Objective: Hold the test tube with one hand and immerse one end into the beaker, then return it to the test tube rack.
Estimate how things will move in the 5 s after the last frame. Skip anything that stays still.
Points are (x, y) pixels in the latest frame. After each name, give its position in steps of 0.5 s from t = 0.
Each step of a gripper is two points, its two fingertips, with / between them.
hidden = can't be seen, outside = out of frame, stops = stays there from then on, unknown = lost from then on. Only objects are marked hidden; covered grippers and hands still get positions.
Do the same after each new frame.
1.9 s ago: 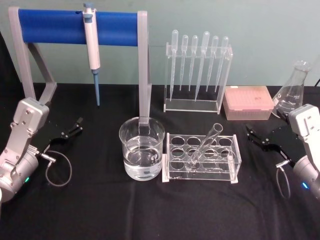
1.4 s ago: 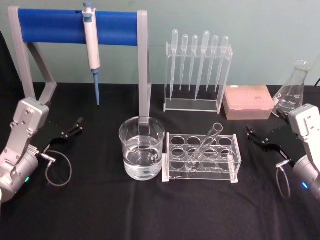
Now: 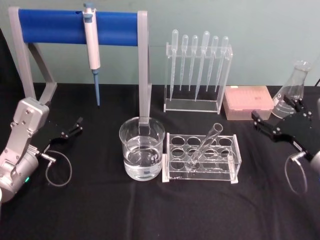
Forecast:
glass test tube: (203, 148) (203, 148) (203, 148) (203, 148) (203, 148) (203, 148) (203, 148) (203, 148) (204, 145) (203, 129) (203, 116)
robot's right gripper: (254, 117)/(284, 100) (244, 148)/(265, 124) (224, 166)/(237, 137) (211, 157)/(224, 131) (203, 152)/(215, 126) (202, 153)/(212, 127) (203, 147)/(210, 131) (207, 142)/(209, 136) (207, 140)/(209, 133) (204, 122)/(205, 114) (205, 99)/(207, 91)

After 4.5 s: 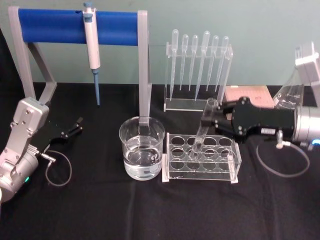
glass test tube: (203, 129) (203, 116) (203, 105) stops
robot's right gripper: (204, 122)/(205, 114) (205, 99)/(207, 91) stops

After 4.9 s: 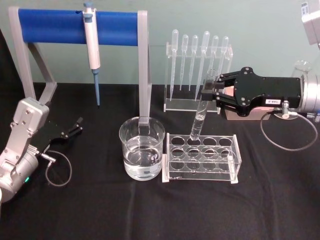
glass test tube: (203, 105) (203, 105) (203, 105) (200, 101) (185, 91) (159, 93) (147, 111) (146, 125) (146, 135) (147, 139) (147, 140)
robot's right gripper: (204, 97)/(206, 89) (204, 97)/(206, 89) (204, 97)/(206, 89) (202, 94)/(204, 86) (184, 80)/(186, 72) (156, 84)/(157, 76) (143, 111)/(144, 103) (142, 128)/(144, 119) (145, 132)/(146, 124) (146, 135)/(148, 127) (146, 135)/(147, 127)

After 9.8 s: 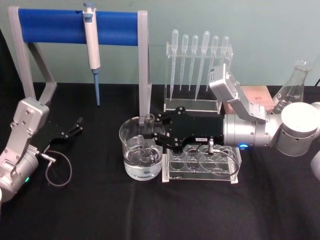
glass test tube: (147, 140) (151, 123) (155, 106) (164, 96) (192, 113) (205, 125) (204, 132) (202, 138) (201, 143) (199, 146) (199, 147)
robot's right gripper: (146, 135)/(147, 127) (145, 131)/(146, 123) (146, 102)/(147, 93) (163, 92)/(165, 82) (195, 114)/(197, 103) (206, 123)/(209, 114) (206, 129)/(209, 120) (204, 132)/(208, 123) (200, 140)/(203, 131) (199, 143)/(202, 135) (199, 144)/(202, 136)

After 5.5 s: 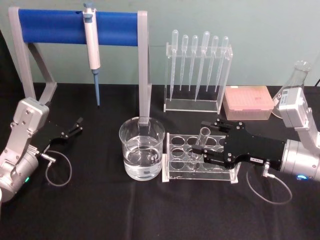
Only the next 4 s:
robot's right gripper: (195, 150)/(203, 129) (193, 138)/(207, 104) (213, 105)/(236, 77) (242, 102)/(271, 88) (243, 111)/(271, 99) stops

